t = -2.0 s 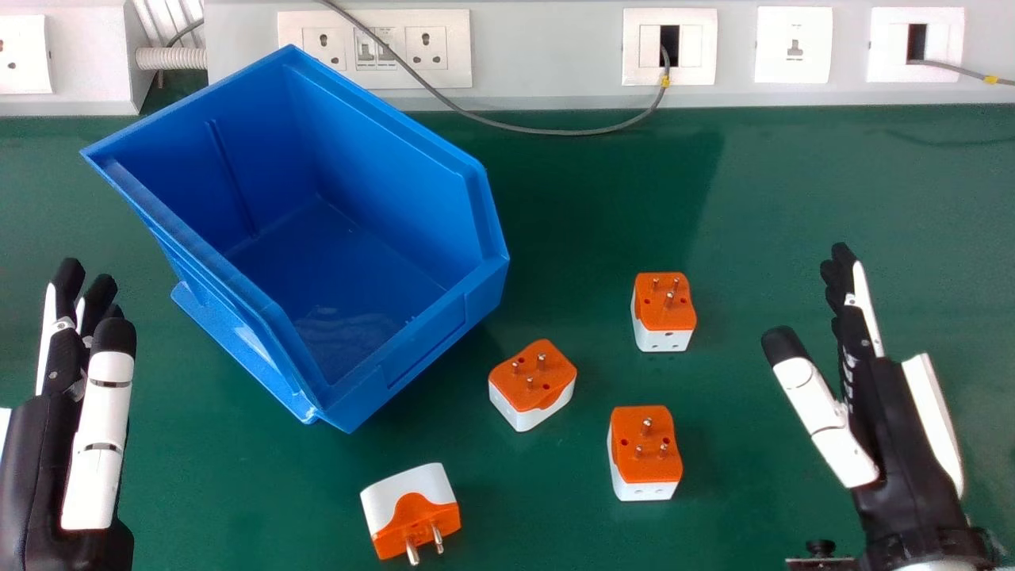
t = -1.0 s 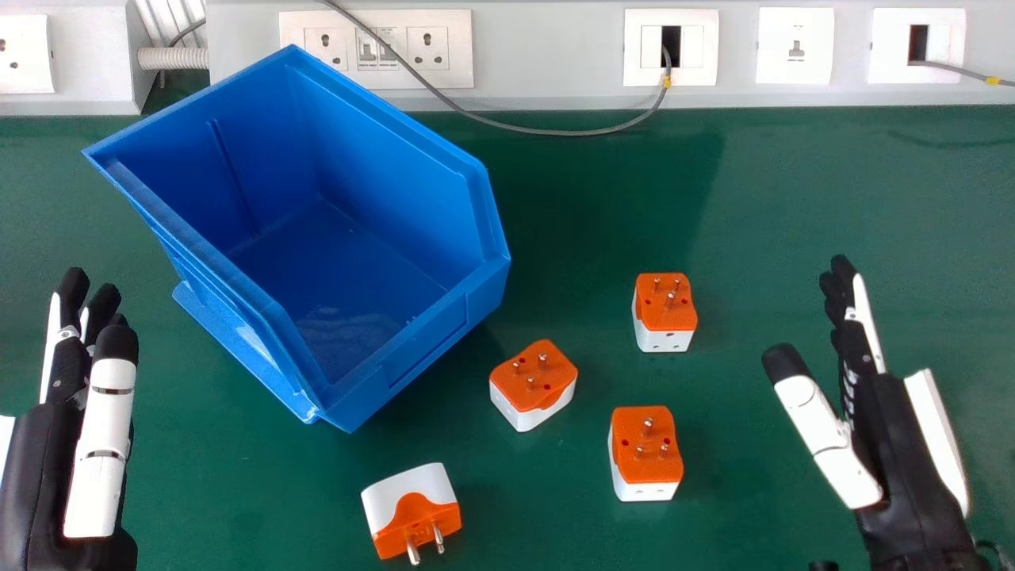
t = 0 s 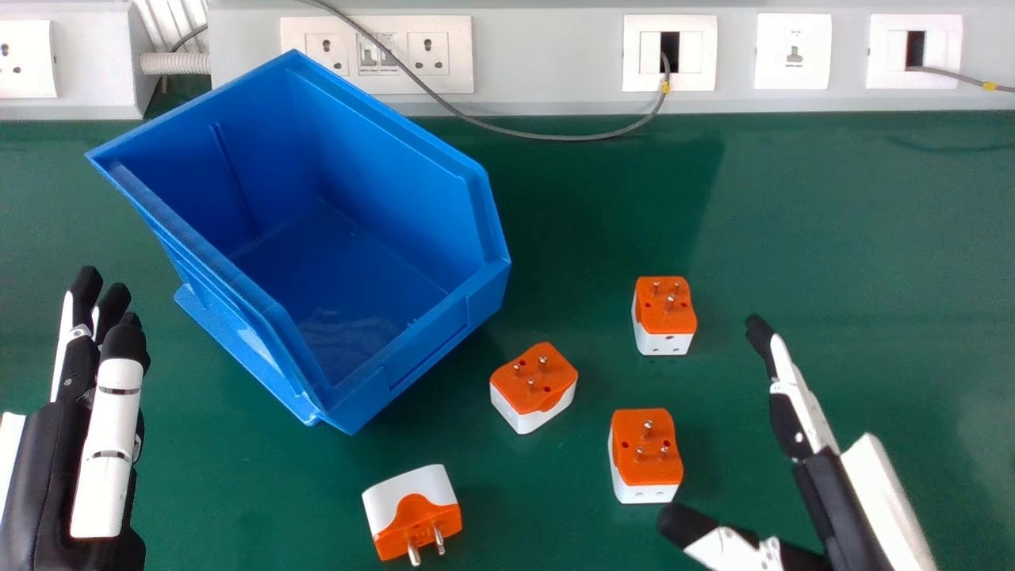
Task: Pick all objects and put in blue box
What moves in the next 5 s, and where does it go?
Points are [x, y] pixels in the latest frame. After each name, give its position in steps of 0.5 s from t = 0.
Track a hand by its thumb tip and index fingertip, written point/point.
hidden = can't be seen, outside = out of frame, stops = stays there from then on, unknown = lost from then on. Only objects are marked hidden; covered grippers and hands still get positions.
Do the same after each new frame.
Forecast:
left robot hand: [125, 330]/[89, 273] [127, 332]/[92, 274] [121, 332]/[88, 275] [115, 333]/[84, 276] stops
right robot hand: [668, 517]/[755, 328] [663, 569]/[698, 370] [651, 556]/[677, 372] [639, 542]/[656, 375] [640, 534]/[645, 374] [646, 529]/[643, 372] [648, 521]/[643, 370] [655, 513]/[650, 366] [659, 524]/[647, 380] [653, 526]/[638, 386] [648, 529]/[630, 393]

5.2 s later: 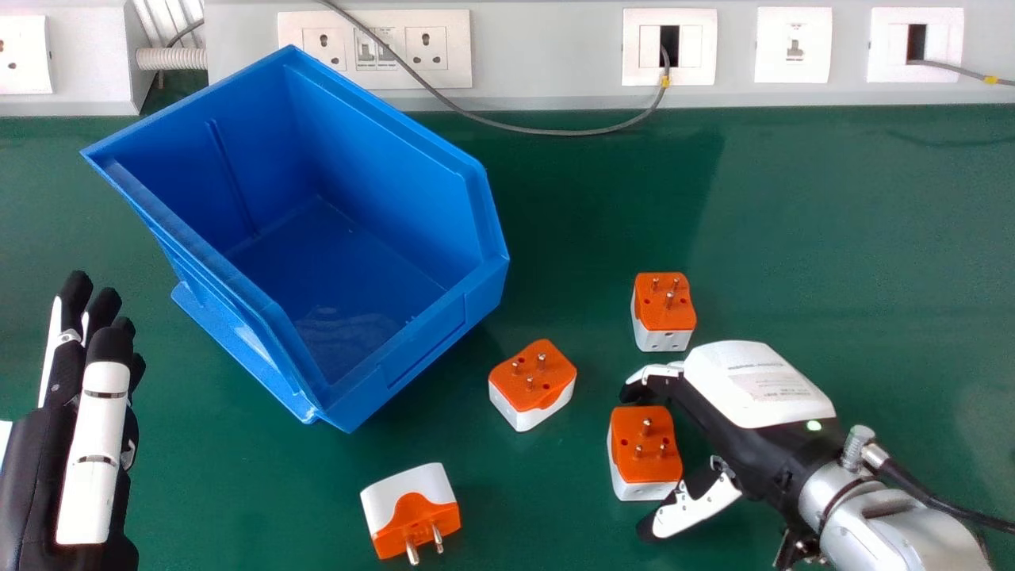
orange and white plug adapter: [644, 454] [642, 451] [640, 449] [639, 447] [639, 447] [640, 447] [645, 447] [649, 447] [653, 444] [657, 434] [661, 425]
left robot hand: [111, 333]/[78, 276] [110, 333]/[77, 277] [109, 333]/[75, 277] [108, 332]/[74, 276] [109, 329]/[73, 274] [110, 326]/[71, 270] [111, 322]/[71, 266] [113, 318]/[71, 263] [114, 314]/[72, 259] stops
right robot hand: [645, 530]/[626, 395] [642, 521]/[623, 387] [638, 511]/[620, 379] [638, 507]/[618, 375] [642, 508]/[616, 375] [646, 509]/[617, 377] [652, 508]/[623, 385] [657, 507]/[629, 392] [659, 504]/[635, 391] [658, 499]/[641, 377] [657, 495]/[647, 363]

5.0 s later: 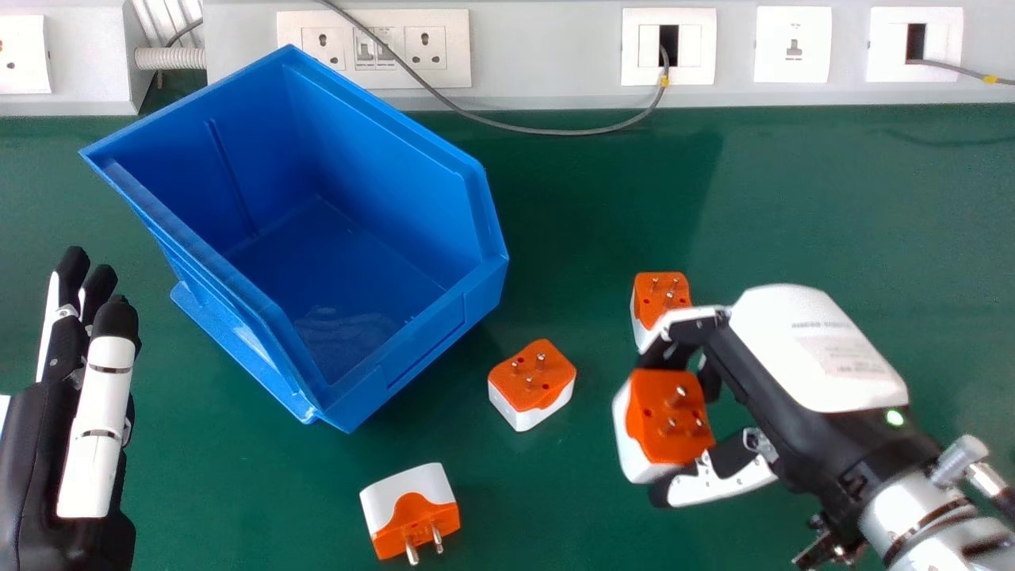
orange and white plug adapter: [661, 425] [590, 350] [454, 270] [380, 256] [320, 243] [318, 239] [317, 229] [314, 211] [309, 227] [311, 235] [315, 240]
left robot hand: [116, 308]/[76, 252] [123, 304]/[84, 251] [127, 298]/[89, 243] [128, 297]/[89, 241] [129, 298]/[89, 241] [130, 306]/[89, 248] [135, 314]/[92, 255] [147, 321]/[105, 261] [147, 317]/[105, 256] stops
right robot hand: [657, 495]/[647, 363] [584, 425]/[571, 284] [454, 346]/[430, 197] [388, 323]/[354, 192] [336, 303]/[293, 188] [338, 297]/[291, 184] [339, 286]/[289, 175] [339, 268]/[287, 156] [336, 284]/[282, 173] [339, 291]/[283, 183] [344, 294]/[287, 189]

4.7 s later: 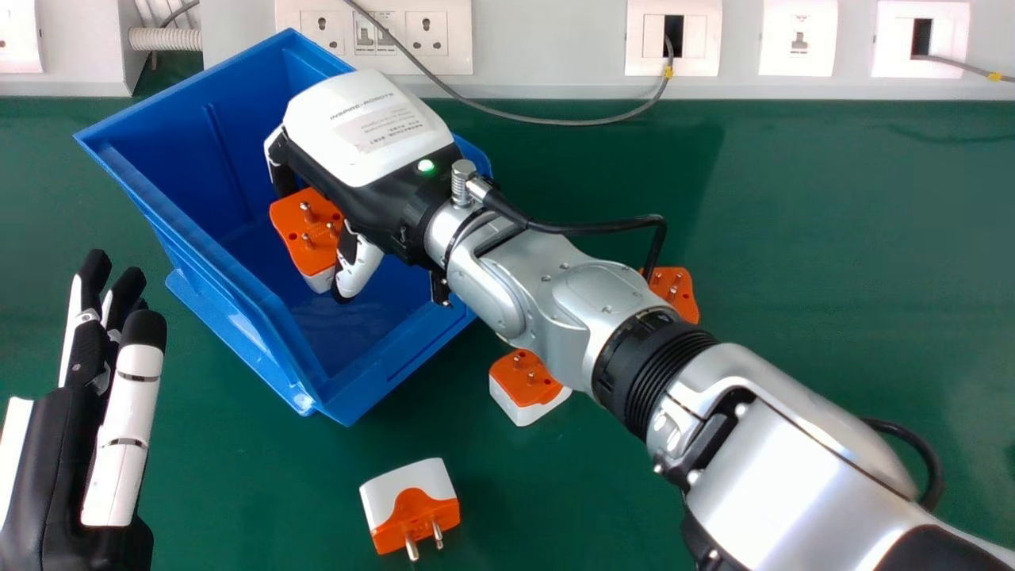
orange and white plug adapter: [312, 238] [317, 241] [322, 258] [336, 278] [343, 281] [347, 287] [321, 272] [295, 257] stops
left robot hand: [146, 316]/[98, 255] [149, 314]/[100, 254] [143, 313]/[93, 253] [140, 314]/[89, 254] [140, 314]/[89, 254] [141, 312]/[90, 252] [141, 312]/[90, 252] [141, 312]/[90, 252] [140, 304]/[91, 244] stops
right robot hand: [341, 293]/[284, 187] [346, 295]/[289, 190] [355, 310]/[293, 211] [374, 325]/[308, 236] [379, 328]/[314, 239] [376, 335]/[320, 232] [360, 339]/[297, 210] [344, 344]/[273, 189] [357, 325]/[258, 160] [370, 307]/[242, 131] [429, 350]/[335, 144]

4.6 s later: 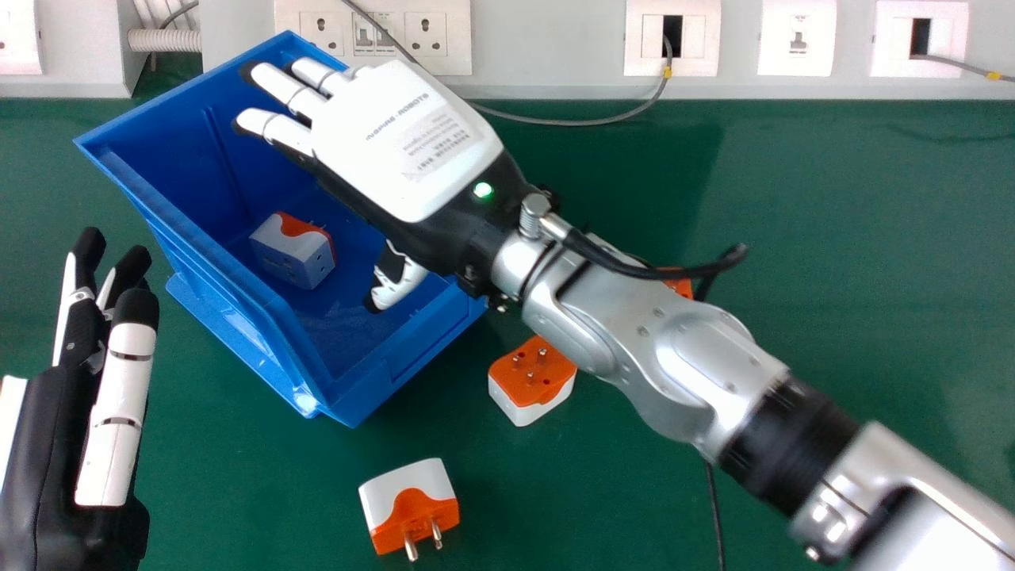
left robot hand: [138, 293]/[92, 233] [140, 299]/[97, 240] [141, 305]/[101, 247] [146, 308]/[106, 249] [147, 309]/[108, 251] [151, 301]/[111, 242] stops
right robot hand: [373, 303]/[239, 125] [443, 362]/[359, 149] [514, 420]/[479, 173] [541, 511]/[538, 289] [536, 566]/[528, 384] [534, 528]/[524, 353] [532, 495]/[520, 329] [532, 473]/[512, 321] [539, 468]/[515, 328] [538, 460]/[511, 321] [533, 455]/[498, 325]

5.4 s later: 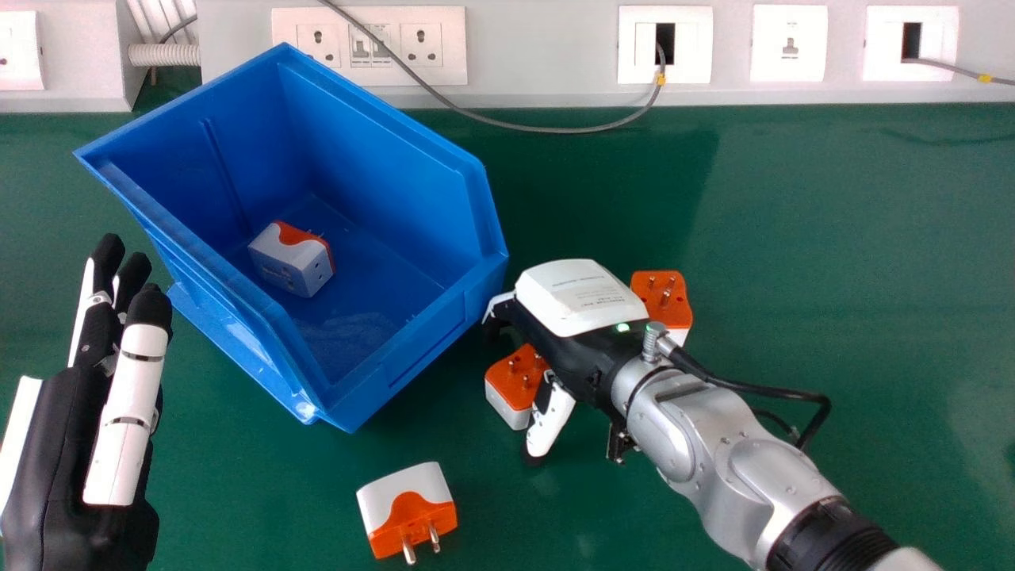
left robot hand: [151, 295]/[111, 239] [147, 290]/[108, 233] [146, 284]/[107, 228] [144, 279]/[106, 223] [143, 273]/[105, 217] [140, 272]/[102, 216] [138, 270]/[99, 215] [137, 270]/[97, 215] [137, 273]/[98, 219] stops
right robot hand: [533, 455]/[490, 330] [534, 457]/[489, 344] [533, 454]/[492, 348] [532, 452]/[496, 352] [531, 449]/[500, 355] [534, 448]/[500, 357] [537, 448]/[500, 359] [540, 447]/[500, 359] [541, 445]/[503, 358] [543, 443]/[505, 356] [546, 439]/[511, 352]

